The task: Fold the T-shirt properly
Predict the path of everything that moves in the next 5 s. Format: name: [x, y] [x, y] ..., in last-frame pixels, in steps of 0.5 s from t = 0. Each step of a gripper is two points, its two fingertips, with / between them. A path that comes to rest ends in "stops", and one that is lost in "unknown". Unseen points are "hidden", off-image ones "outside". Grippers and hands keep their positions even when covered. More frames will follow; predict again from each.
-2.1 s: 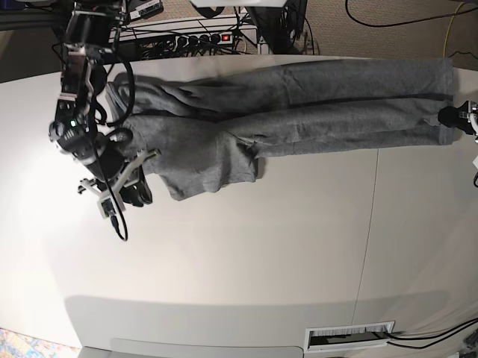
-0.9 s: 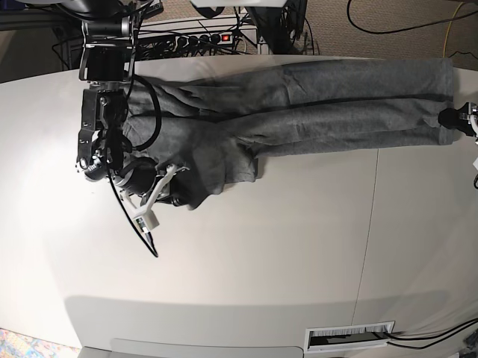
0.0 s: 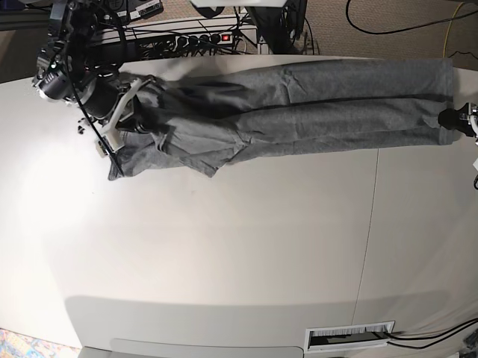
grey T-shirt: [279, 114] [279, 114] [278, 116] [277, 118] [276, 119] [275, 120] [263, 121] [238, 130] [229, 132] stops
robot's left gripper: [441, 124]/[440, 124] [441, 124]/[440, 124] [444, 125]/[437, 124] [457, 136]/[448, 134] [461, 117]/[451, 116] [433, 121]/[426, 121] [417, 122]/[416, 122] [342, 154]/[341, 153] [296, 167]/[295, 166] [297, 160]/[289, 153] [255, 117]/[249, 108]
robot's right gripper: [151, 121]/[150, 121] [136, 124]/[123, 131] [197, 135]/[197, 136] [214, 139]/[214, 139] [213, 140]/[213, 140] [213, 140]/[213, 140] [212, 140]/[212, 140] [209, 143]/[208, 143] [209, 143]/[208, 143] [206, 149]/[206, 149] [203, 155]/[203, 156]

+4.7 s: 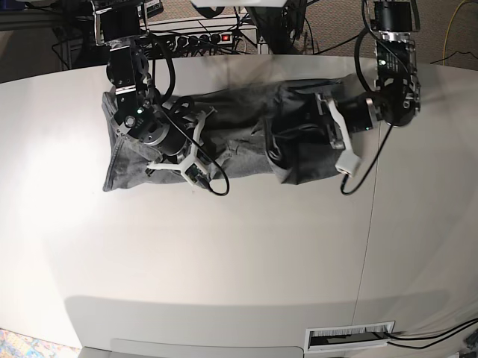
robot's left gripper: [280, 141]/[273, 133] [247, 137]/[241, 128] [295, 143]/[288, 132] [287, 130]/[286, 129] [245, 125]/[244, 124] [300, 136]/[299, 135] [312, 133]/[311, 132] [311, 127]/[310, 127] [310, 124]/[309, 123] stops
robot's right gripper: [204, 154]/[203, 155] [203, 155]/[203, 156] [202, 155]/[201, 156] [201, 159]/[201, 159] [201, 159]/[201, 159] [156, 171]/[156, 171] [108, 141]/[92, 144] [111, 150]/[91, 152] [107, 150]/[82, 153] [119, 151]/[99, 150] [131, 146]/[115, 143]

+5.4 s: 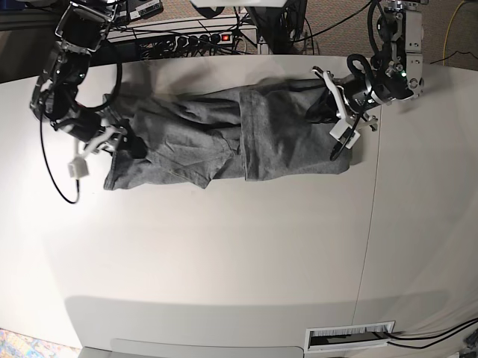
grey T-shirt: [226, 134] [230, 132] [193, 161] [241, 154] [275, 147] [293, 141] [296, 138] [294, 132] stops
robot's left gripper: [308, 122]/[307, 121] [308, 122]/[307, 122] [302, 123]/[301, 122] [290, 120]/[289, 119] [295, 121]/[294, 121] [292, 121]/[292, 120] [296, 125]/[295, 124] [368, 134]/[367, 133] [332, 127]/[331, 126] [275, 97]/[274, 97] [299, 114]/[298, 113]
robot's right gripper: [150, 142]/[133, 141] [160, 131]/[157, 131] [120, 174]/[118, 174] [215, 170]/[212, 171] [250, 172]/[247, 174] [298, 147]/[295, 149] [316, 140]/[306, 152] [318, 165]/[308, 180] [275, 215]/[266, 223] [298, 218]/[298, 218] [273, 183]/[273, 183]

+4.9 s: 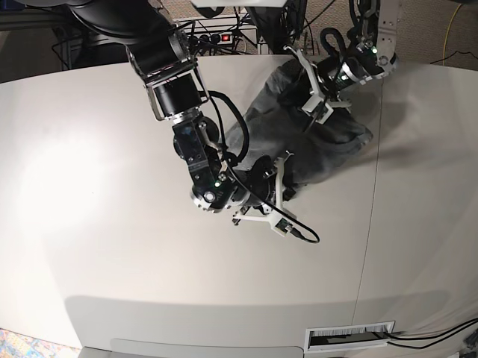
grey T-shirt: [294, 131] [305, 142] [324, 151] [325, 151] [326, 151] [345, 167] [363, 184] [375, 200] [380, 212] stops
robot's left gripper: [287, 108]/[286, 108] [352, 142]/[351, 141] [372, 193]/[371, 192] [327, 168]/[327, 167] [311, 126]/[310, 126] [367, 161]/[366, 160] [350, 175]/[349, 174] [344, 171]/[343, 170] [348, 189]/[348, 189] [336, 177]/[335, 176] [379, 104]/[378, 104]
robot's right gripper: [283, 186]/[283, 186] [250, 154]/[250, 154] [268, 144]/[268, 145] [235, 181]/[235, 182] [211, 207]/[211, 207] [209, 207]/[209, 207] [211, 207]/[211, 207] [213, 217]/[213, 218] [197, 190]/[197, 190] [125, 151]/[125, 151] [113, 79]/[113, 79]

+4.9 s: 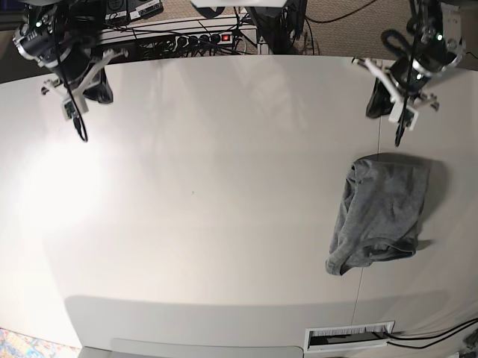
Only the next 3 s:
robot's left gripper: [370, 120]/[369, 120] [379, 43]/[378, 43] [386, 5]/[385, 4] outside [381, 4]/[381, 4] outside outside
robot's right gripper: [110, 94]/[110, 94] [126, 7]/[126, 7] outside outside [195, 5]/[195, 5] [200, 1]/[200, 2] [197, 5]/[197, 5]

